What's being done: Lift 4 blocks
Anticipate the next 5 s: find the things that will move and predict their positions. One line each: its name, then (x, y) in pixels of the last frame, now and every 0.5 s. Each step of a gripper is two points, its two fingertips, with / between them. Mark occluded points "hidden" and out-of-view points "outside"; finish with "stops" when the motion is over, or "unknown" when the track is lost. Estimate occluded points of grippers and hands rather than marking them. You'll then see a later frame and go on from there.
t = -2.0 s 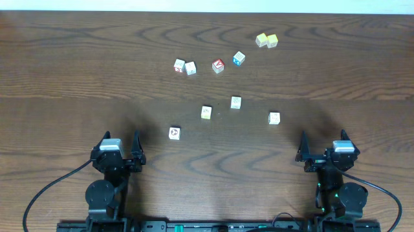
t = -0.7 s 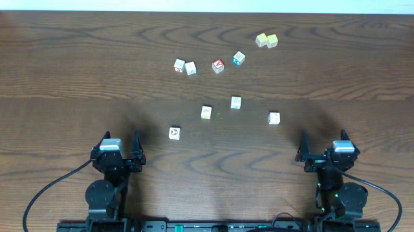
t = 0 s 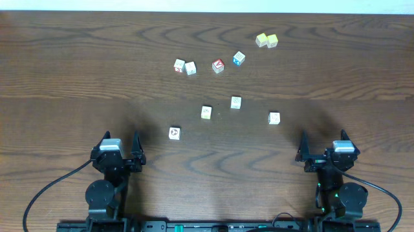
robot's left gripper: (110, 133)/(135, 132) (111, 129)/(136, 128) (102, 122)/(134, 127) (112, 78)/(142, 85) (141, 93)/(162, 94) (115, 82)/(140, 78) (110, 82)/(135, 78) stops
robot's right gripper: (303, 132)/(340, 131) (303, 132)/(340, 131) (303, 132)/(340, 131) (303, 132)/(340, 131) (303, 132)/(340, 131) (303, 132)/(340, 131) (310, 126)/(349, 125) (312, 125)/(365, 113) (286, 76)/(315, 64) (256, 110)/(287, 112) (266, 118)/(289, 120)

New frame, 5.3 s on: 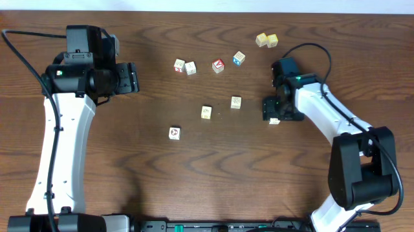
robot's right gripper: (267, 115)/(287, 115) (266, 117)/(282, 118) (269, 116)/(278, 117) (271, 110)/(278, 110) (273, 99)/(280, 99) (285, 104)/(292, 105) (281, 103)/(288, 104) (271, 104)/(278, 104) (268, 104)/(276, 105) (264, 106)/(275, 107) (265, 100)/(283, 100)

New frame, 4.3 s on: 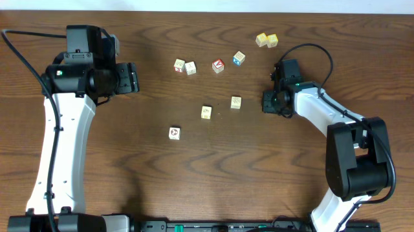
cream wooden picture block: (236, 102) (236, 102) (236, 102) (236, 102) (236, 102) hidden (250, 106) (251, 106) (255, 104) stops
robot's right gripper: (265, 105)/(274, 106) (262, 106)/(278, 107) (258, 73)/(281, 74) (220, 85)/(242, 86) (224, 101)/(242, 104) (233, 102)/(242, 103) (244, 108)/(253, 108) (247, 107)/(257, 108) (252, 105)/(260, 106) (249, 106)/(259, 107) (249, 100)/(263, 101)

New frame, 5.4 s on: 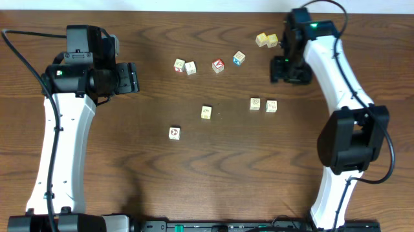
robot's right gripper: (273, 83)/(293, 84) (264, 103)/(282, 104) (265, 110)/(279, 111) (267, 106)/(276, 107) (267, 104)/(276, 105) (266, 105)/(275, 106) stops

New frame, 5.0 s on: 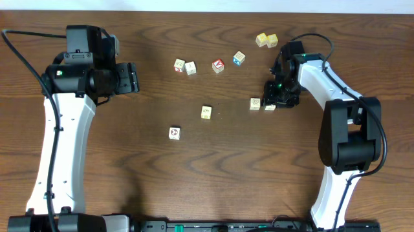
yellow-edged wooden block: (206, 112) (206, 112) (206, 112) (206, 112) (206, 112) hidden hidden hidden hidden (235, 104) (237, 104)
robot's right gripper: (263, 104)/(275, 106) (265, 96)/(279, 98) (253, 83)/(271, 85) (200, 90)/(224, 86) (194, 99)/(217, 99) (198, 112)/(216, 113) (202, 110)/(218, 111) (205, 112)/(217, 113) (217, 108)/(225, 109) (232, 101)/(241, 102) (233, 101)/(242, 102)

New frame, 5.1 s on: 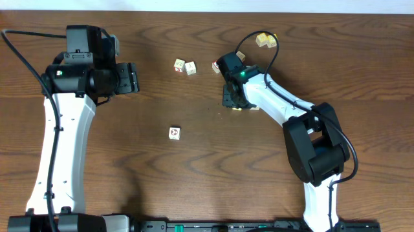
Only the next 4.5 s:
robot's right gripper: (234, 101)/(243, 102) (238, 99)/(247, 100) (238, 99)/(247, 99) (238, 99)/(247, 99) (235, 100)/(248, 99) (230, 95)/(244, 95) (216, 97)/(232, 96) (227, 95)/(245, 88) (229, 103)/(245, 93) (232, 107)/(246, 99)

